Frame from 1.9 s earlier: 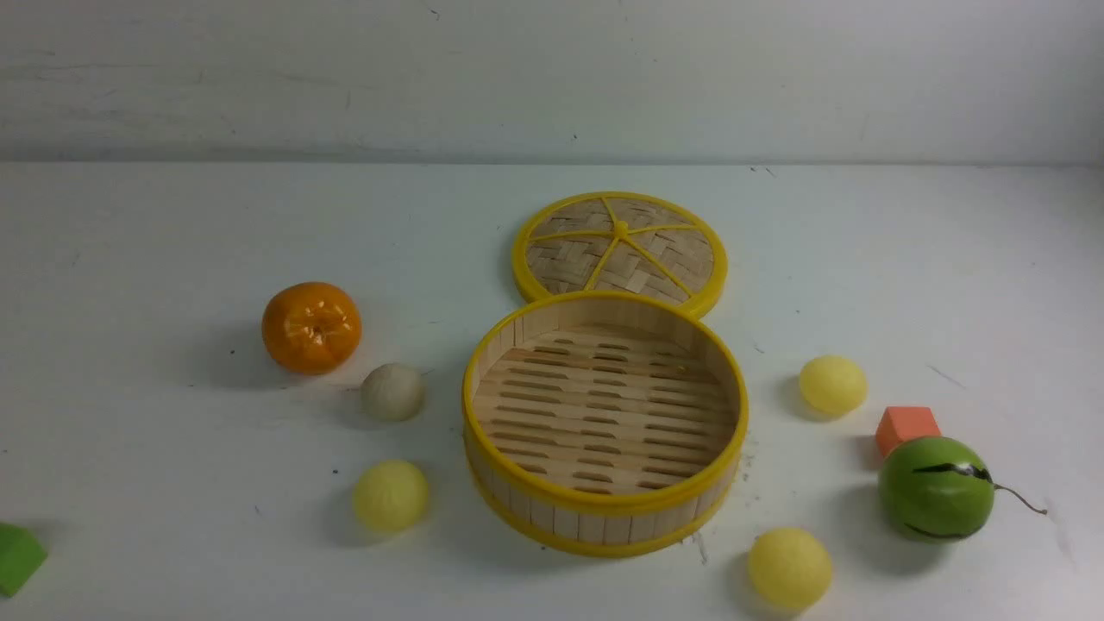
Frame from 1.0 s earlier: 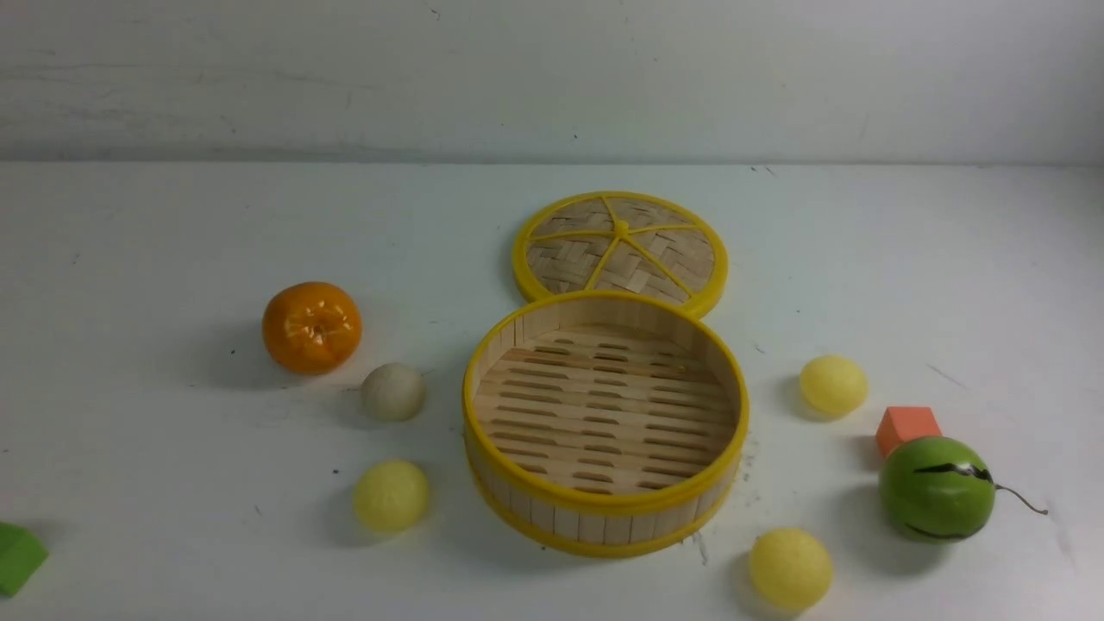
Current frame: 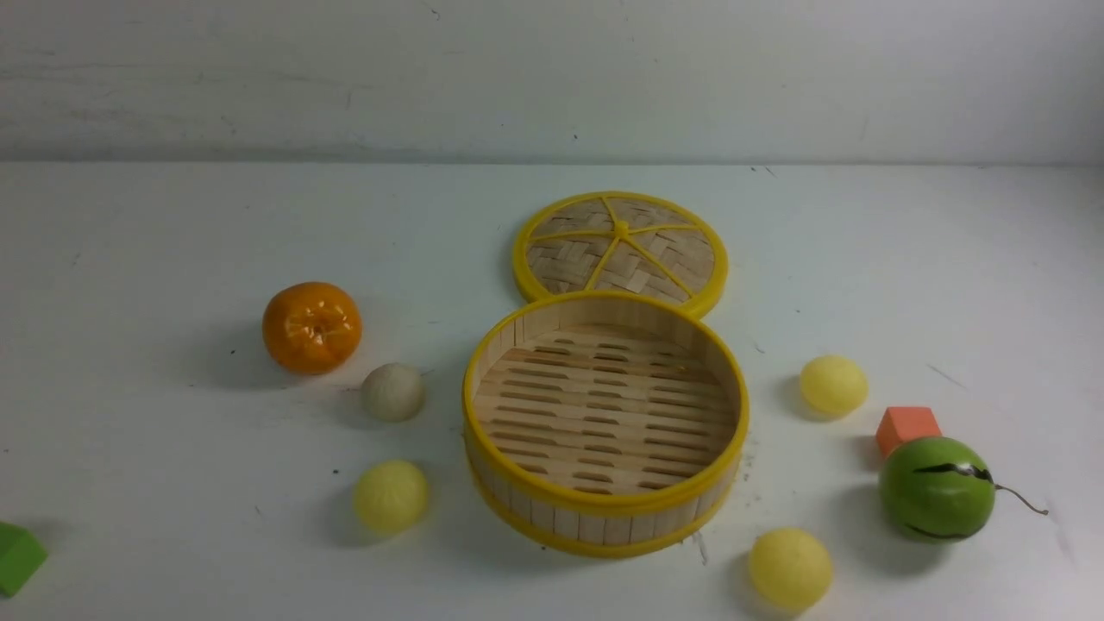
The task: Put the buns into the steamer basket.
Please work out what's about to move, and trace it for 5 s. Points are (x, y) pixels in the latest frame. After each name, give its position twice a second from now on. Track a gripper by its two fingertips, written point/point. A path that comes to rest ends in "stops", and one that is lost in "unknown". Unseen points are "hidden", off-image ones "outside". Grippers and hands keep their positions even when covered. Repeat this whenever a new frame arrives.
yellow bun: (392, 497) (392, 497) (392, 497) (392, 497) (392, 497) (393, 466) (394, 415) (440, 385) (515, 369) (559, 359) (559, 359)
robot's left gripper: outside (131, 556)/(131, 556) (367, 519)/(367, 519) (386, 485)/(391, 487) (392, 461)/(421, 473) (392, 465)/(421, 478) (397, 465)/(397, 465) (547, 291)/(547, 291) (573, 335)/(578, 337) (518, 258)/(568, 276) (371, 363)/(378, 365)

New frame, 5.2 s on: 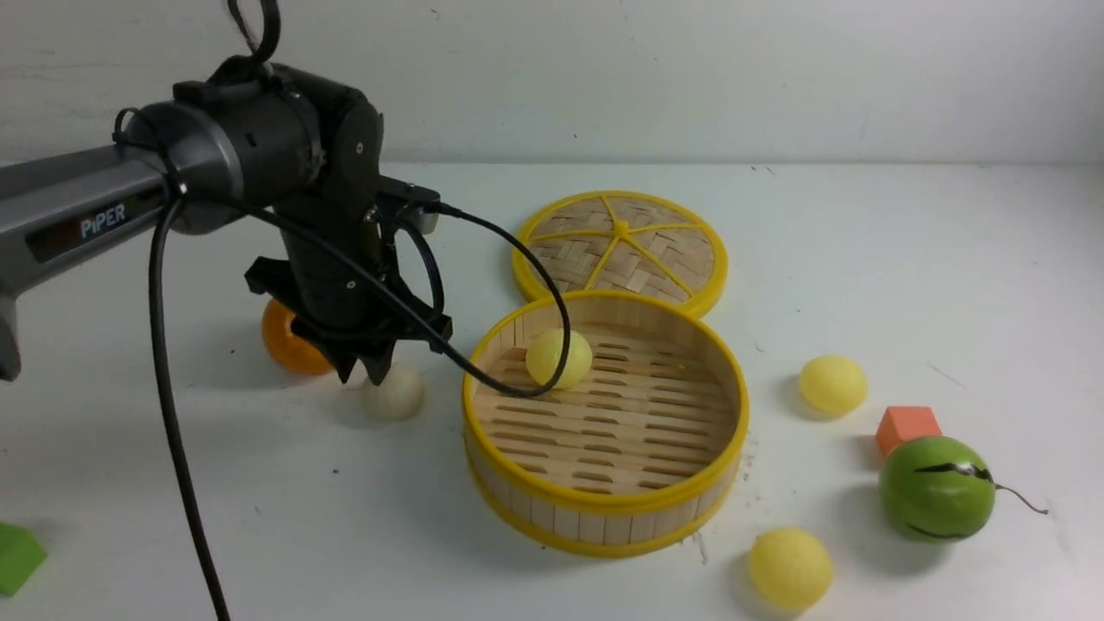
white bun: (392, 392) (392, 392) (392, 392) (438, 331) (538, 423) (565, 450) stops
robot's left gripper: (368, 360)/(395, 368) (393, 350)/(429, 360) (393, 374)/(421, 383) (409, 315)/(409, 315) (587, 422)/(587, 422) (567, 398)/(607, 426) (509, 285)/(509, 285) (291, 538)/(291, 538) outside outside outside
robot's right gripper: outside outside outside outside outside outside outside outside outside (1015, 573)/(1053, 570) (766, 553)/(797, 541)

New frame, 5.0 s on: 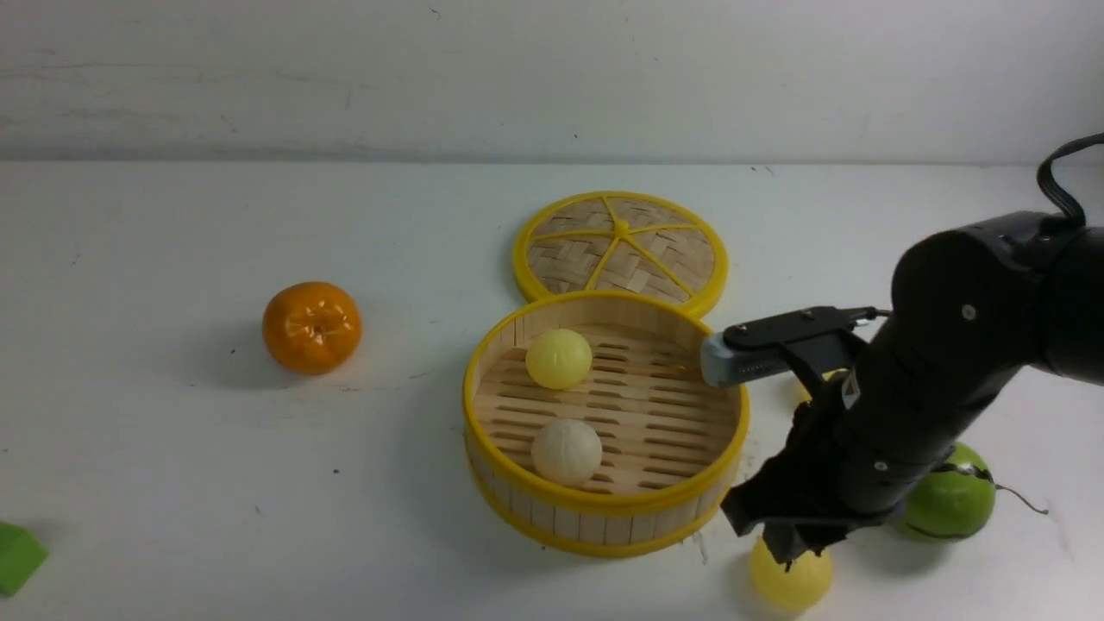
yellow bun: (790, 568) (791, 568) (794, 569) (791, 533) (681, 375) (650, 378) stops
robot's right gripper: (766, 553)/(795, 542) (767, 559)/(805, 543) (767, 578)/(798, 565) (811, 535)/(814, 534) (667, 368)/(670, 367) (639, 380)/(660, 370) (725, 290)/(786, 261) (832, 366)/(881, 364) (816, 369)/(862, 369) (819, 378)/(848, 377) (846, 347)/(849, 347)

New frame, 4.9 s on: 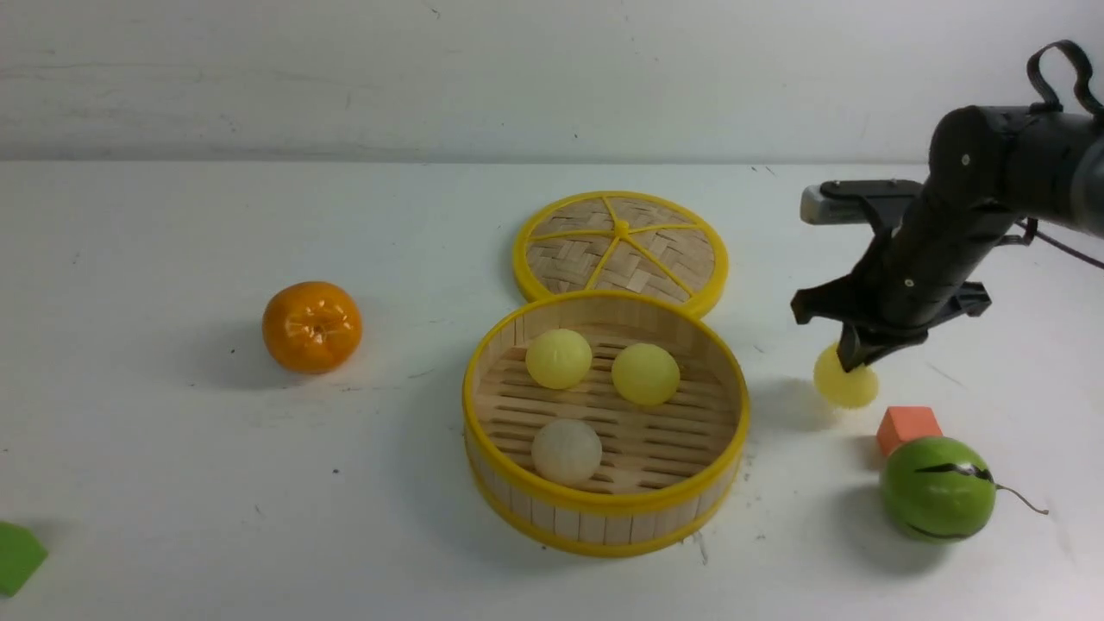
yellow bun: (845, 376) (671, 419) (656, 431) stops
robot's left gripper: outside outside outside outside outside outside outside outside (144, 582)/(161, 590) outside outside
robot's right gripper: (840, 366)/(843, 366) (669, 398)/(672, 397) (645, 420)/(655, 416) (664, 369)/(728, 351) (976, 541)/(979, 540) outside outside outside stops

